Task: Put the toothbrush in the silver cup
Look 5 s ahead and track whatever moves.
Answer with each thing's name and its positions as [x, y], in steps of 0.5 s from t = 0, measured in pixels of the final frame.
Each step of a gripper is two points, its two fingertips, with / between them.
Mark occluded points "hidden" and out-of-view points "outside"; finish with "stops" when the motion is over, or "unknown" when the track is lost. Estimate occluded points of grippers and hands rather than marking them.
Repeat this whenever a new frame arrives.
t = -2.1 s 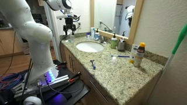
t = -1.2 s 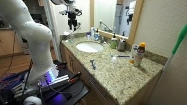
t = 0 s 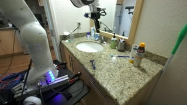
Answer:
blue toothbrush: [120, 56] [120, 56] [120, 56] [120, 56] [120, 56] [120, 56] [120, 56] [120, 56] [120, 57] [114, 50] [110, 43]
gripper: [99, 33]/[97, 30] [105, 36]/[104, 33] [115, 44]/[115, 41] [115, 50]/[116, 46] [115, 56]/[116, 52] [115, 57]/[116, 53] [116, 57]/[117, 54] [118, 56]/[118, 55] [118, 56]/[118, 56] [112, 50]/[112, 50] [108, 42]/[108, 41]

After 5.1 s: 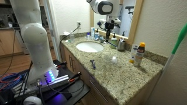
blue toothbrush: [109, 43] [108, 36] [112, 34] [117, 32] [119, 32] [122, 33] [122, 36] [122, 40] stops
gripper: [107, 42]/[107, 41] [106, 34]/[106, 34] [108, 32]/[108, 32] [115, 30]/[116, 29] [118, 29]/[119, 29] [121, 32]/[122, 32] [121, 35]/[122, 35] [122, 39]/[123, 39] [122, 40]/[123, 40] [121, 39]/[125, 38] [117, 31]/[124, 29]

